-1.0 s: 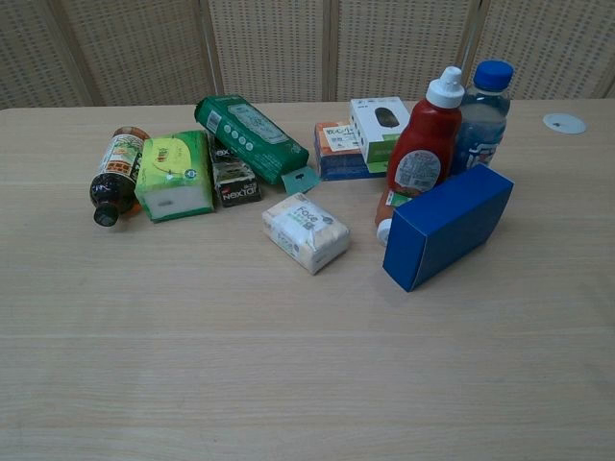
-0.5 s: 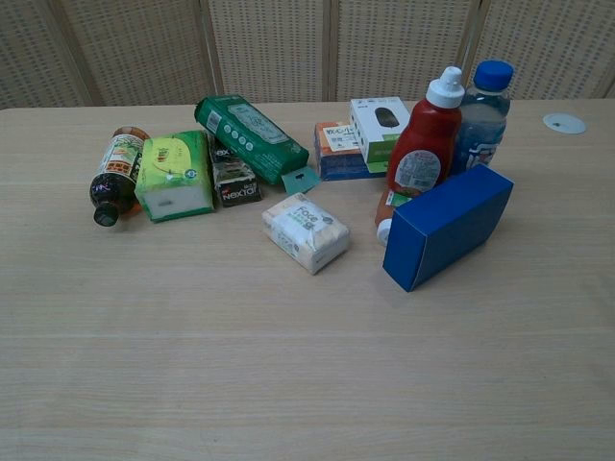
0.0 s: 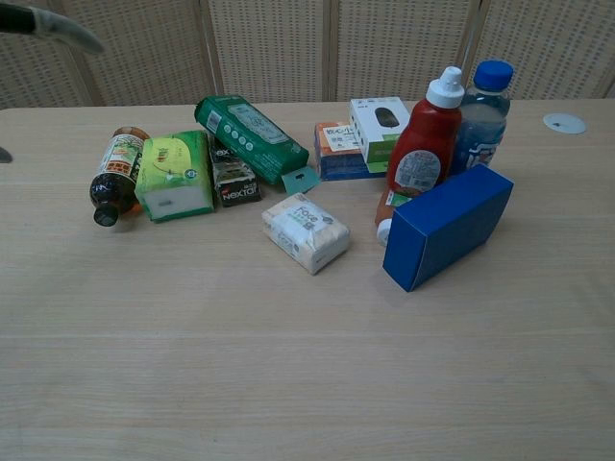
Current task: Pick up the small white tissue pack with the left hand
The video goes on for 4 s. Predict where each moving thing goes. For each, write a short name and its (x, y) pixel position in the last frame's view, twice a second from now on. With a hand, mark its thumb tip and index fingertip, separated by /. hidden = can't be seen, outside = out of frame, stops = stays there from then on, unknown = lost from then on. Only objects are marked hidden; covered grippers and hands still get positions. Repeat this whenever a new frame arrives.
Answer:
small white tissue pack: (306, 232) (306, 232) (306, 232) (306, 232) (307, 235) (288, 222) (257, 104) hidden hidden
left robot hand: (11, 159)/(103, 51) (169, 203)/(258, 116) (235, 230)/(315, 161) (272, 255)/(339, 199) (286, 271)/(334, 227) (291, 249)/(316, 206) (260, 135)/(284, 75) outside outside

